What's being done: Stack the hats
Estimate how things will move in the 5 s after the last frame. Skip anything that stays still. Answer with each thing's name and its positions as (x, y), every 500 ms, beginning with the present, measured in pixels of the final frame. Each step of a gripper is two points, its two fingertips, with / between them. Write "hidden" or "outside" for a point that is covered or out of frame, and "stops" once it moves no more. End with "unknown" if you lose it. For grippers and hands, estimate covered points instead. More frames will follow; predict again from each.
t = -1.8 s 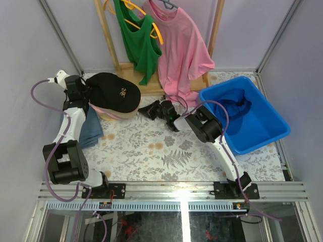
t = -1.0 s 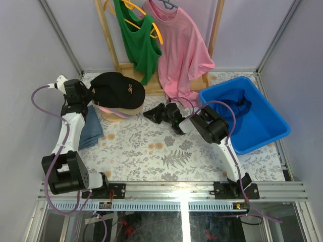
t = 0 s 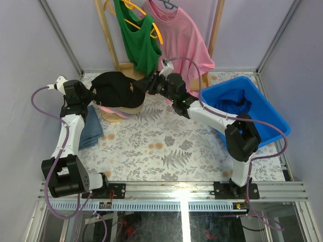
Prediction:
robot's left gripper: (87, 97)/(91, 92) (89, 95)/(93, 90) (92, 94)/(96, 89) (92, 94)/(96, 89) (90, 93)/(95, 87) (88, 94)/(94, 88) (85, 92)/(91, 85) (82, 91)/(88, 84) (102, 91)/(109, 85) (139, 99)/(147, 95) (146, 98)/(154, 95)
robot's right gripper: (135, 83)/(138, 84) (109, 82)/(114, 80) (112, 83)/(118, 81) (115, 84)/(121, 82) (121, 80)/(127, 78) (123, 83)/(130, 81) (129, 84)/(136, 82) (144, 87)/(152, 85) (190, 86)/(204, 88) (211, 99)/(225, 103) (212, 103)/(225, 107)

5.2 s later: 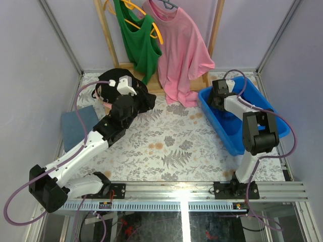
blue cap: (231, 110) (230, 107) (230, 105) (227, 94) (215, 84) (199, 86) (193, 92) (182, 95) (168, 90) (150, 80) (143, 73)
robot's left gripper: (147, 98)/(155, 96) (148, 97)/(156, 95) (150, 97)/(159, 96) (159, 100)/(168, 100) (170, 99)/(176, 101) (174, 101)/(173, 103) (179, 98)/(172, 99) (177, 99)/(172, 100) (172, 99)/(171, 100) (156, 81)/(157, 81) (159, 79)/(159, 79)
robot's right gripper: (212, 105)/(224, 109) (220, 105)/(221, 105) (226, 93)/(227, 93) (236, 82)/(236, 82) (220, 78)/(220, 78) (214, 80)/(214, 80) (214, 84)/(213, 84) (196, 85)/(196, 85) (195, 83)/(191, 84) (190, 84)/(186, 87) (169, 88)/(166, 92)

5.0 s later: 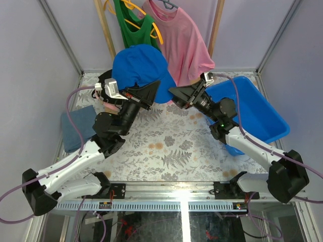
blue cap: (143, 73) (120, 74) (97, 75) (95, 73) (108, 63) (117, 59) (118, 63) (118, 63) (118, 59) (114, 62) (110, 63)
robot's left gripper: (159, 79)/(159, 79) (140, 78)/(141, 78) (113, 77)/(114, 77) (97, 80)/(101, 78) (88, 83)/(97, 77) (87, 84)/(96, 77) (69, 80)/(79, 66) (68, 83)/(73, 67) (81, 89)/(80, 74) (85, 78)/(78, 67) (87, 74)/(76, 66)
robot's right gripper: (169, 89)/(166, 92) (153, 79)/(153, 79) (125, 74)/(125, 74) (114, 76)/(114, 76) (136, 61)/(136, 61) (136, 64)/(136, 64) (140, 70)/(140, 70) (141, 68)/(141, 68) (140, 66)/(140, 66) (136, 68)/(136, 68) (133, 68)/(133, 68)

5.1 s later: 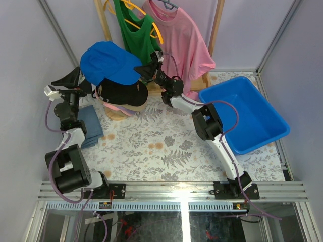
blue cap: (110, 64) (107, 65) (107, 64) (108, 67) (113, 69) (119, 71) (122, 75) (125, 78) (124, 80) (125, 84) (125, 86)
robot's left gripper: (87, 73)/(76, 66) (83, 70)/(77, 68) (77, 69)/(77, 69) (75, 69)/(75, 69) (81, 72)/(81, 72) (90, 73)/(90, 72) (96, 74)/(96, 74) (102, 78)/(102, 78) (101, 79)/(101, 79) (101, 81)/(101, 81) (99, 85)/(99, 84)
robot's right gripper: (133, 69)/(133, 69) (131, 69)/(131, 69) (132, 68)/(132, 68) (137, 71)/(137, 71) (142, 71)/(142, 71) (145, 72)/(145, 72) (146, 70)/(144, 72) (145, 70)/(143, 74) (145, 78)/(144, 82) (145, 82)/(145, 83) (145, 84)/(144, 85)

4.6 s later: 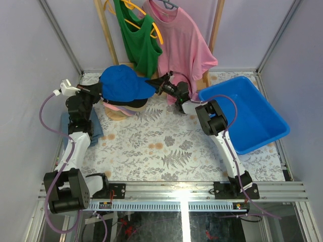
robot's left gripper: (100, 82)/(100, 82) (99, 85)/(99, 85) (99, 86)/(99, 85) (98, 86)/(99, 85) (97, 87)/(99, 83) (95, 89)/(97, 83) (93, 91)/(96, 84) (92, 94)/(96, 85) (90, 97)/(94, 87) (85, 96)/(90, 86) (113, 102)/(122, 95)
robot's right gripper: (145, 82)/(145, 83) (144, 84)/(144, 85) (144, 86)/(144, 87) (145, 89)/(146, 93) (147, 93)/(149, 98) (148, 94)/(150, 99) (150, 94)/(153, 99) (153, 100)/(157, 104) (157, 100)/(162, 103) (163, 100)/(172, 103) (180, 109)/(194, 109)

